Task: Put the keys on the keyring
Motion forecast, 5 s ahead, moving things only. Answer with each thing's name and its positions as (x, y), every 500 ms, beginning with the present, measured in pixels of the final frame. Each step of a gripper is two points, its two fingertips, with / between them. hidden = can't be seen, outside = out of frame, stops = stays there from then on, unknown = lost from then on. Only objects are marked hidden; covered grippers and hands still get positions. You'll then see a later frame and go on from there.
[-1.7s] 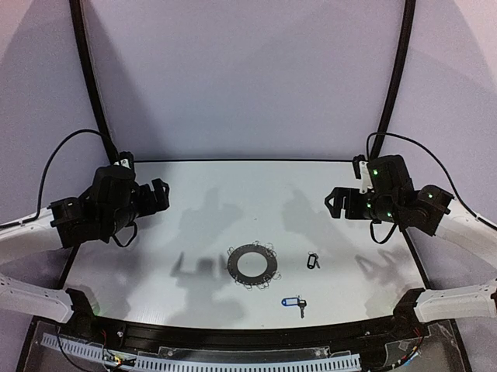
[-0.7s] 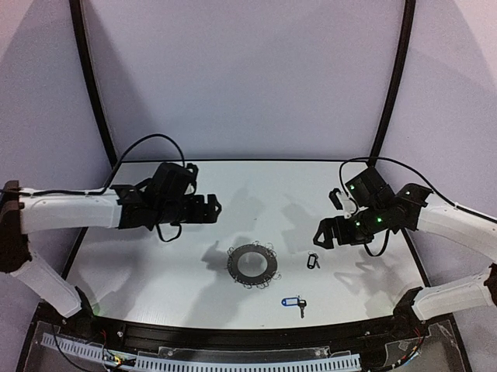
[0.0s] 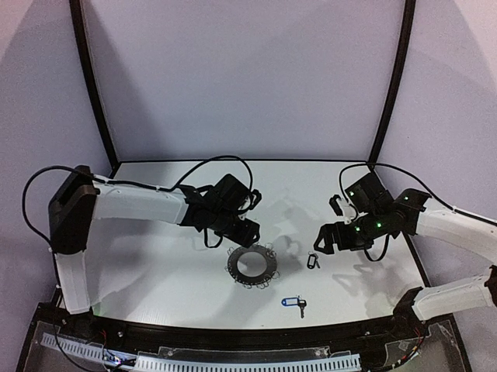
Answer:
metal ring plate with keyrings: (252, 264) (252, 264) (252, 264) (253, 264) (254, 264) (257, 262) (273, 252) (281, 245) (285, 243) (290, 240) (291, 235)
left gripper: (250, 246)/(259, 236) (253, 250)/(260, 241) (251, 252)/(257, 247) (250, 252)/(254, 249) (250, 251)/(254, 248) (251, 249)/(255, 246) (271, 230)/(272, 227) (281, 221)/(281, 218) (283, 221)/(284, 218) (283, 220)/(284, 216) (283, 224)/(277, 205)
right gripper: (326, 253)/(314, 247) (326, 253)/(313, 246) (325, 253)/(313, 246) (325, 253)/(313, 246) (326, 251)/(313, 244) (327, 249)/(313, 240) (307, 231)/(307, 216) (296, 222)/(299, 206) (293, 220)/(291, 208) (290, 219)/(289, 216) (291, 213)/(290, 209)

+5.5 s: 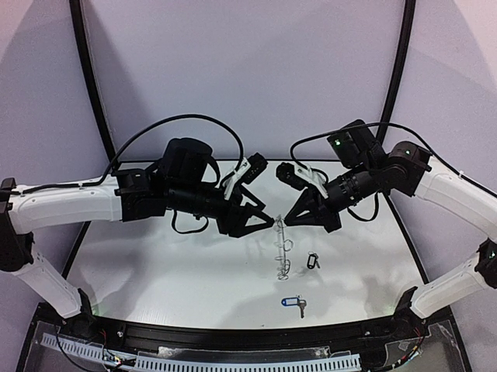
metal ring plate with keyrings: (282, 247) (273, 252) (275, 251) (278, 248) (266, 236) (252, 221) (238, 221) (223, 227) (213, 223) (214, 225) (215, 234)
left gripper: (274, 222)/(266, 206) (280, 227)/(275, 216) (282, 226)/(278, 218) (282, 227)/(281, 223) (264, 211)/(264, 208) (244, 193)/(244, 190) (226, 192)/(226, 189) (213, 204)/(212, 200) (210, 208)/(208, 205) stops
right gripper: (286, 224)/(284, 220) (284, 225)/(283, 221) (284, 225)/(283, 222) (284, 225)/(283, 221) (297, 235)/(292, 230) (311, 246)/(302, 240) (311, 264)/(298, 262) (303, 283)/(289, 288) (301, 291)/(294, 294) (302, 295)/(297, 297) (301, 299)/(298, 299)

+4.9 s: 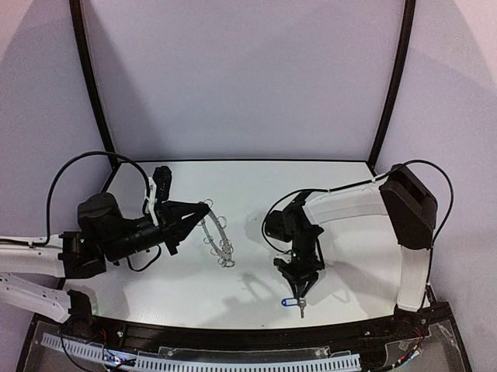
left gripper: (210, 208)/(208, 205) (210, 210)/(209, 207) (212, 212)/(211, 208) (215, 213)/(214, 210) stops

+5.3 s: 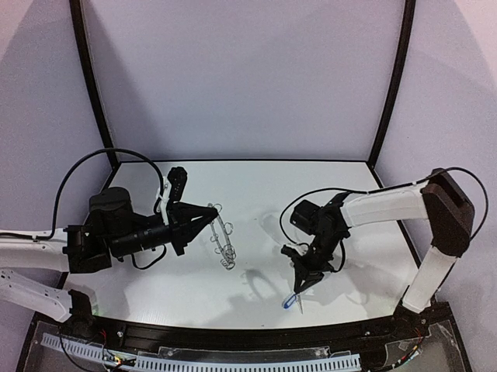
metal ring plate with keyrings: (221, 236) (235, 226) (258, 227) (267, 249) (273, 246) (273, 242) stops
key with blue tag: (294, 301) (290, 234) (294, 219) (292, 230) (285, 231) (283, 227) (284, 226) (281, 229) (280, 229) (280, 232) (278, 222)
left gripper: (218, 212)/(217, 208) (232, 202)/(231, 198) (256, 202)/(256, 198) (271, 222)/(271, 218) (275, 222)/(275, 219) (276, 218)/(276, 214) stops
right gripper: (298, 293)/(295, 291) (292, 226)/(291, 223) (298, 208)/(298, 203) (295, 217)/(295, 213) (288, 220)/(287, 215) (284, 216)/(284, 211) (287, 215)/(287, 210) (282, 217)/(282, 212) (281, 218)/(281, 213) (282, 219)/(282, 215) (280, 211)/(280, 206)

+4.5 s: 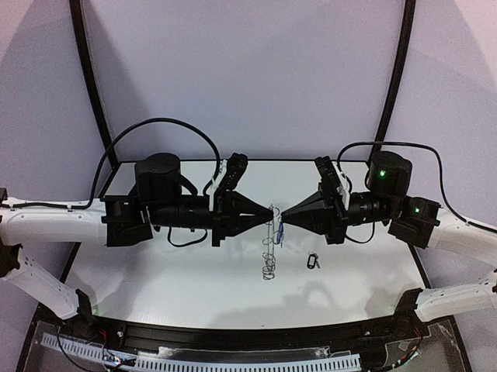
metal ring plate with keyrings: (271, 241) (271, 241) (270, 236) (269, 231) (269, 231) (266, 235) (269, 239) (270, 243) (276, 254) (273, 254) (268, 247)
key with blue tag: (280, 232) (278, 222) (277, 219) (276, 217) (276, 216) (276, 216) (277, 220) (277, 223) (281, 230) (283, 237) (283, 238)
left gripper: (273, 216)/(273, 212) (273, 215)/(273, 211) (273, 211)/(273, 207) (271, 208)/(271, 204) (270, 209)/(269, 205) (268, 212)/(266, 208) (270, 216)/(260, 205) (249, 206)/(231, 191) (242, 209)/(225, 191) (269, 240)/(262, 221) (274, 240)/(270, 223)
right gripper: (282, 219)/(282, 215) (280, 211)/(280, 206) (278, 207)/(278, 203) (276, 203)/(276, 199) (275, 202)/(275, 198) (270, 205)/(270, 201) (266, 207)/(266, 203) (270, 212)/(270, 208) (275, 220)/(274, 216) (275, 226)/(274, 222) (274, 226)/(273, 222)

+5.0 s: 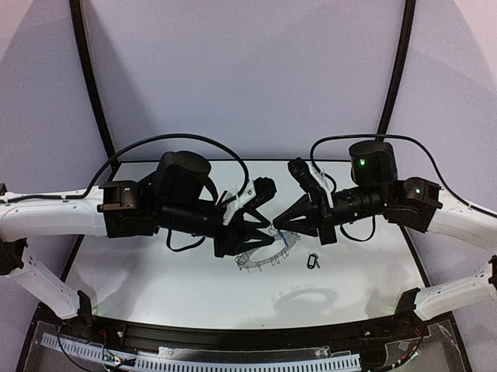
metal ring plate with keyrings: (268, 246) (267, 252) (268, 253) (268, 251) (266, 249) (263, 248) (264, 247) (251, 226) (259, 220) (265, 219) (266, 222)
key with blue tag: (283, 238) (282, 239) (281, 241) (277, 238) (275, 235) (273, 232) (275, 227) (260, 211) (259, 216) (252, 220) (251, 225)
left gripper: (274, 240)/(270, 223) (276, 243)/(272, 232) (275, 239)/(273, 234) (273, 232)/(271, 229) (271, 226)/(271, 222) (270, 221)/(269, 218) (273, 218)/(272, 215) (258, 204)/(256, 200) (256, 202)/(256, 198) (254, 203)/(253, 198) (251, 207)/(250, 201)
right gripper: (274, 226)/(273, 222) (273, 227)/(272, 224) (273, 228)/(272, 225) (277, 226)/(277, 223) (278, 224)/(278, 221) (274, 220)/(274, 218) (279, 220)/(279, 216) (284, 251)/(282, 232) (294, 228)/(307, 187) (288, 235)/(298, 197) (292, 240)/(295, 204)

